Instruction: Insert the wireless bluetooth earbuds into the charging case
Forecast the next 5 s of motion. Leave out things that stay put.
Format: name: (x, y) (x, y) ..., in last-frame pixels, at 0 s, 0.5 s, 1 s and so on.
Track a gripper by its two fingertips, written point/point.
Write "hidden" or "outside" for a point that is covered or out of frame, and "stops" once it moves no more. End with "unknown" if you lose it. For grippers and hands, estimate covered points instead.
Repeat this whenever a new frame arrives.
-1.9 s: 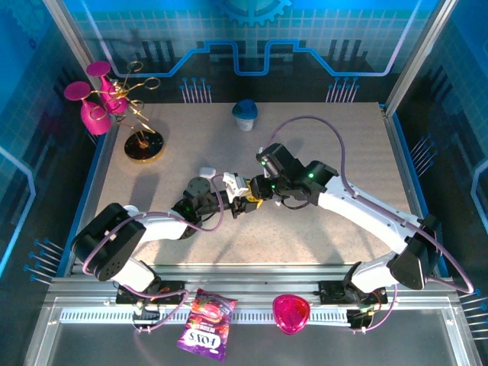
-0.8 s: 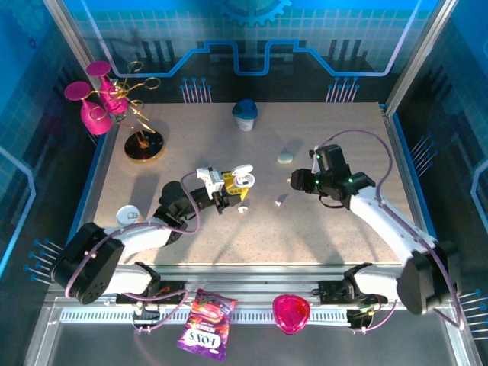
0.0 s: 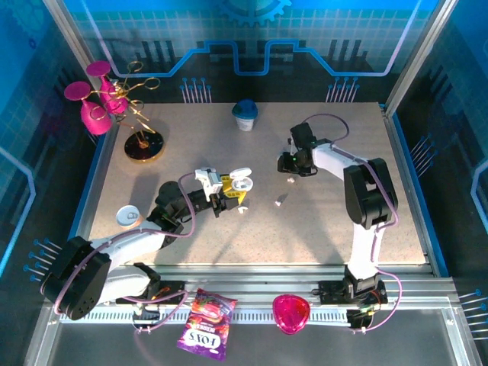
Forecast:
small white earbud: (291, 180) (290, 182) (292, 188) hidden hidden (295, 188) (295, 188) (295, 188) (296, 189) hidden (255, 182)
robot's right gripper: (281, 169)/(291, 170) (277, 178)/(286, 178) (280, 188)/(290, 186) (282, 197)/(295, 196) (285, 194)/(299, 194) (284, 187)/(297, 187) (290, 182)/(299, 181) (290, 186)/(296, 185) (292, 188)/(296, 187) (289, 178)/(293, 177) (259, 181)/(261, 180)

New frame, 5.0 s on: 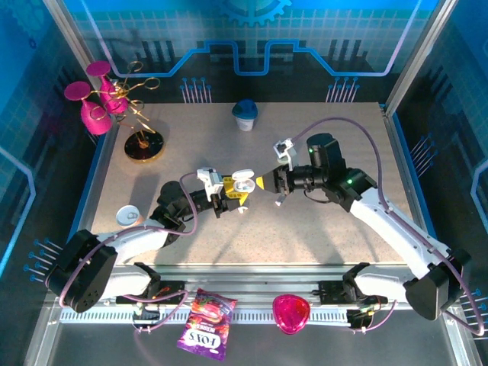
white oval charging case: (244, 181) (244, 182) (244, 182) (245, 181) (248, 186) (252, 190) (255, 188) (254, 187) (284, 172) (294, 170) (293, 172)
small white earbud: (255, 182) (248, 186) (247, 187) (248, 186) (253, 191) (257, 194) hidden hidden hidden hidden hidden
robot's left gripper: (244, 183)/(247, 192) (245, 185)/(247, 194) (245, 185)/(248, 194) (246, 184)/(248, 193) (249, 188)/(251, 198) (254, 190)/(255, 199) (255, 186)/(257, 196) (255, 185)/(257, 194) (244, 181)/(255, 208) (233, 189)/(247, 212) (224, 181)/(243, 199)
robot's right gripper: (259, 181)/(261, 180) (250, 184)/(252, 183) (248, 184)/(251, 182) (249, 184)/(256, 179) (252, 171)/(269, 163) (252, 177)/(272, 171) (259, 187)/(268, 190) (257, 185)/(258, 188) (287, 172)/(289, 174) (295, 170)/(299, 172) (292, 167)/(304, 174)

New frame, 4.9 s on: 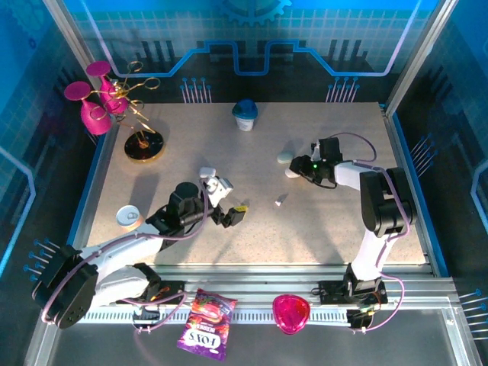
white rectangular charging case: (207, 172) (207, 172) (207, 172) hidden hidden hidden hidden (254, 174) (268, 172) (259, 186) (252, 194)
robot's left gripper: (228, 185)/(245, 206) (200, 168)/(224, 173) (196, 172)/(217, 174) (198, 176)/(214, 178) (200, 177)/(212, 178) (233, 165)/(245, 171) (250, 172)/(260, 182) (250, 173)/(260, 184) (244, 173)/(255, 192) (255, 191)/(253, 204) (255, 196)/(253, 204)
robot's right gripper: (291, 168)/(300, 173) (292, 156)/(312, 159) (284, 170)/(305, 171) (285, 172)/(306, 172) (285, 173)/(306, 173) (271, 174)/(288, 175) (259, 176)/(268, 177) (258, 176)/(260, 177) (272, 176)/(274, 174) (264, 194)/(265, 191) (258, 197)/(259, 195)

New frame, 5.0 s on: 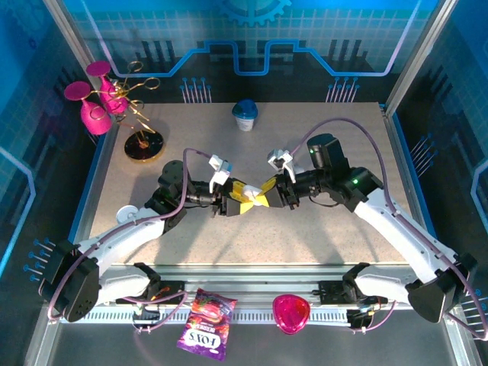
white rectangular charging case: (252, 194) (251, 196) (252, 199) (251, 199) (247, 201) (247, 204) stops
robot's left gripper: (255, 196)/(253, 204) (254, 197)/(253, 204) (253, 201)/(252, 206) (252, 202)/(252, 208) (248, 202)/(248, 209) (248, 206)/(249, 212) stops
robot's right gripper: (258, 197)/(259, 195) (257, 199)/(258, 196) (259, 197)/(264, 186) (271, 185)/(280, 174) (283, 186)/(296, 185) (271, 194)/(282, 191) (266, 203)/(276, 199) (269, 212)/(278, 208) (277, 214)/(289, 209) (271, 202)/(282, 199) (276, 215)/(286, 212)

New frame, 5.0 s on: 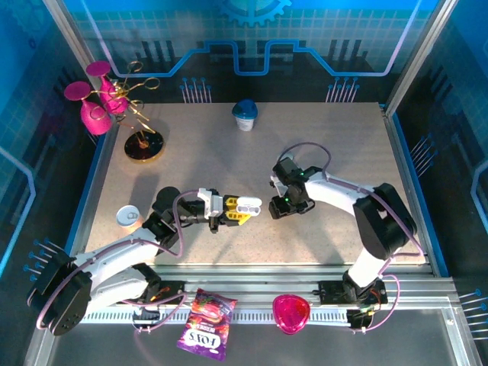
white rectangular charging case: (249, 206) (249, 206) (249, 206) (249, 203) (252, 192) (262, 184) (266, 178) (266, 176) stops
white stemmed earbud: hidden (287, 213) (287, 213) (287, 213) hidden hidden hidden (262, 176) stops
robot's left gripper: (250, 207)/(250, 213) (250, 207)/(250, 213) (250, 207)/(250, 213) (250, 207)/(251, 213) (252, 192)/(254, 197) (265, 188)/(268, 193) (268, 182)/(271, 187) (269, 180)/(271, 184) stops
robot's right gripper: (276, 215)/(286, 212) (278, 209)/(290, 206) (281, 211)/(287, 210) (282, 211)/(285, 211) (284, 192)/(287, 191) (268, 180)/(270, 179) (257, 181)/(258, 180) (262, 178)/(263, 177) (263, 178)/(265, 177) (265, 178)/(268, 176) (267, 178)/(273, 176)

